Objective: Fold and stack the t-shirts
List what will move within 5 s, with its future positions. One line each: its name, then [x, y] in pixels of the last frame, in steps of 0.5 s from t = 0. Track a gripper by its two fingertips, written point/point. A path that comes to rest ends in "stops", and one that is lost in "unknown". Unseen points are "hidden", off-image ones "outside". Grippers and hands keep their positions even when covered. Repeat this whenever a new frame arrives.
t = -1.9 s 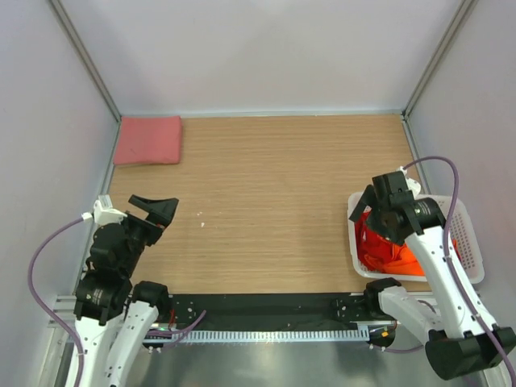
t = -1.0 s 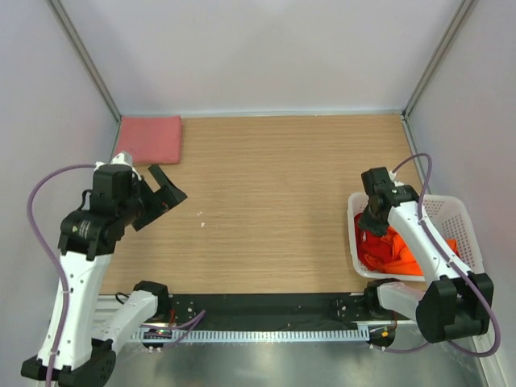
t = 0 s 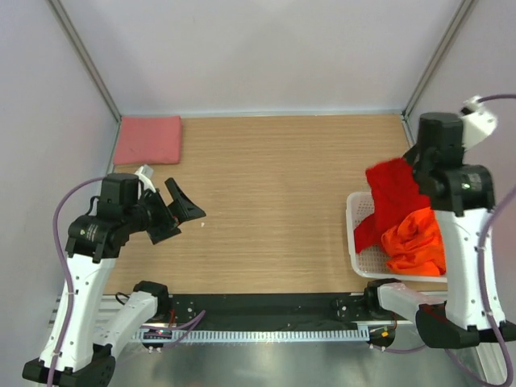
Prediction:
red t-shirt: [395, 206] [428, 162] [389, 141] [327, 128] [267, 206] [253, 229] [252, 229] [250, 223] [248, 216] [272, 184] [255, 218]
orange t-shirt: [419, 244] [409, 253] [407, 256] stops
robot's left gripper: [181, 229]/[203, 212] [187, 229]/[207, 213] [179, 216]/[199, 204] [163, 210]/[185, 199] [164, 214]/[186, 201] [208, 231]/[231, 217] [225, 217]/[247, 205] [237, 201]/[237, 201] [224, 175]/[224, 175] [199, 138]/[199, 138] [174, 191]/[174, 191]
robot's right gripper: [423, 152]/[423, 152] outside [402, 41]/[402, 41] outside [270, 187]/[286, 196] [293, 235]/[311, 237] [282, 254]/[299, 256] [285, 251]/[286, 252] [300, 209]/[300, 209] [349, 144]/[349, 144] [285, 189]/[285, 189]

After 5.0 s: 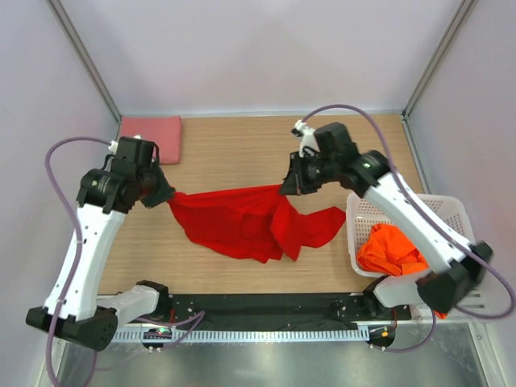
red t-shirt: [253, 222] [245, 208] [250, 168] [246, 173] [248, 222] [248, 227] [248, 227] [248, 227] [244, 218] stops
robot's left gripper: [172, 194]/[172, 194] [160, 182]/[160, 182] [176, 101]/[176, 101] [172, 162]/[172, 162] [185, 206]/[185, 206] [175, 203]/[193, 189] [187, 261]/[200, 250] [189, 269]/[202, 260] [195, 278]/[205, 271] [206, 276]/[215, 270] [210, 280]/[220, 272]
robot's right gripper: [281, 191]/[281, 191] [275, 182]/[275, 182] [301, 104]/[301, 104] [290, 140]/[290, 140] [275, 194]/[275, 194] [282, 195]/[292, 192] [296, 253]/[305, 252] [298, 248]/[306, 248] [294, 208]/[305, 208] [308, 219]/[321, 219] [312, 227]/[325, 227]

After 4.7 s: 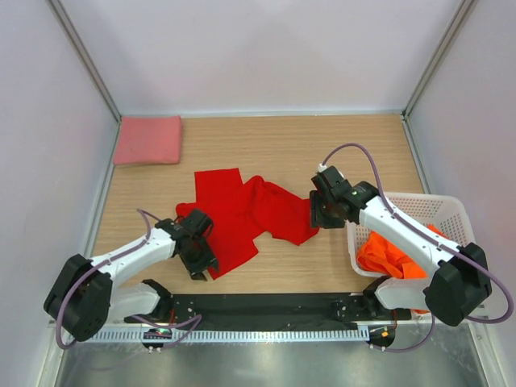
red t-shirt: [244, 218] [244, 217] [244, 217] [244, 216] [244, 215] [240, 213] [239, 213] [242, 213] [240, 201] [230, 164] [222, 84]
robot's left gripper: [207, 278]/[217, 271] [214, 278]/[218, 275] [214, 276]/[214, 276] [216, 264]/[216, 264] [212, 260]/[212, 260] [202, 236]/[202, 236] [193, 214]/[193, 214] [192, 217]/[192, 217] [168, 171]/[168, 171] [140, 71]/[140, 71] outside
robot's right gripper: [312, 226]/[324, 226] [311, 230]/[324, 230] [303, 245]/[315, 245] [297, 247]/[308, 250] [294, 241]/[297, 244] [302, 232]/[302, 232] [302, 227]/[303, 227] [303, 234]/[303, 234] [314, 175]/[314, 175] [317, 87]/[317, 87] [344, 22]/[344, 22]

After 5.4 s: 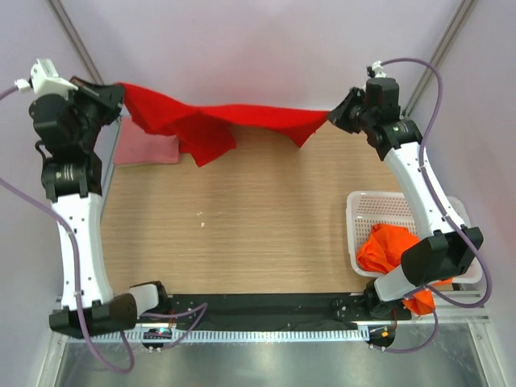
red t-shirt: [214, 123] [227, 109] [238, 87] [234, 57] [217, 76] [226, 59] [232, 50] [215, 97] [245, 173] [235, 174] [215, 198]
robot's left gripper: [120, 84]/[120, 84] [86, 31]/[86, 31] outside outside outside outside outside [89, 78]/[89, 78] [161, 203]/[161, 203] [138, 194]/[138, 194] [61, 168]/[61, 168]
robot's right gripper: [330, 115]/[330, 115] [330, 61]/[330, 61] [361, 5]/[361, 5] [361, 21]/[361, 21] outside outside outside [328, 78]/[328, 78] [315, 214]/[315, 214] [320, 220]/[320, 220] [330, 185]/[330, 185]

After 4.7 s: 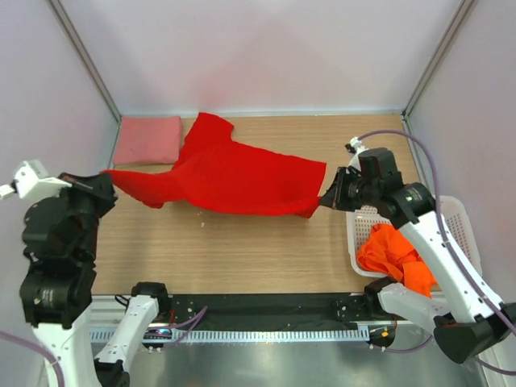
red t-shirt: [230, 175] [202, 219] [205, 230] [239, 198] [244, 178] [250, 158] [204, 136] [184, 184] [219, 213] [242, 209] [249, 202]
robot's left gripper: [107, 171]/[107, 171] outside [58, 77]/[58, 77] [175, 74]/[175, 74] [182, 71]/[182, 71] [182, 72]/[182, 72] [66, 3]/[66, 3] outside [57, 40]/[57, 40] [168, 119]/[168, 119] [178, 119]/[178, 119]
robot's right gripper: [321, 202]/[321, 202] [351, 179]/[351, 179] [343, 135]/[343, 135] [340, 127]/[340, 127] [331, 117]/[331, 117] [330, 118]/[330, 118] [352, 69]/[352, 69] [397, 89]/[397, 89] [354, 87]/[354, 87] [312, 133]/[312, 133] [312, 125]/[312, 125]

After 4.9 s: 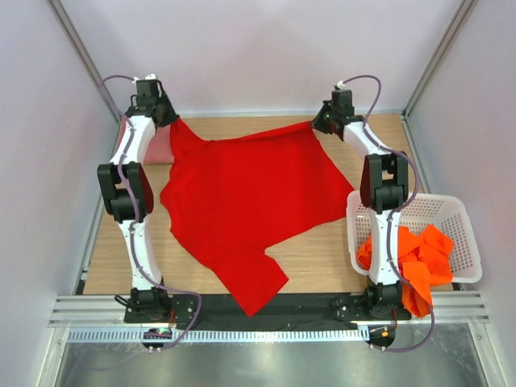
red t-shirt: [248, 202] [250, 202] [252, 202] [252, 204] [252, 207] [253, 210] stops
robot's left gripper: [177, 119]/[177, 119] [190, 123]/[190, 123] [189, 128]/[189, 128] [191, 144]/[191, 144] [188, 150]/[188, 150] [184, 166]/[184, 166] [184, 179]/[184, 179] [183, 182]/[183, 182] [179, 176]/[179, 176] [189, 196]/[189, 196] [186, 206]/[195, 202]
robot's right gripper: [311, 125]/[311, 125] [314, 121]/[314, 121] [319, 110]/[319, 110] [317, 119]/[317, 119] [320, 138]/[320, 138] [325, 135]/[325, 135] [326, 144]/[326, 144] [328, 146]/[328, 146] [329, 147]/[329, 147] [330, 150]/[330, 150] [332, 154]/[332, 154]

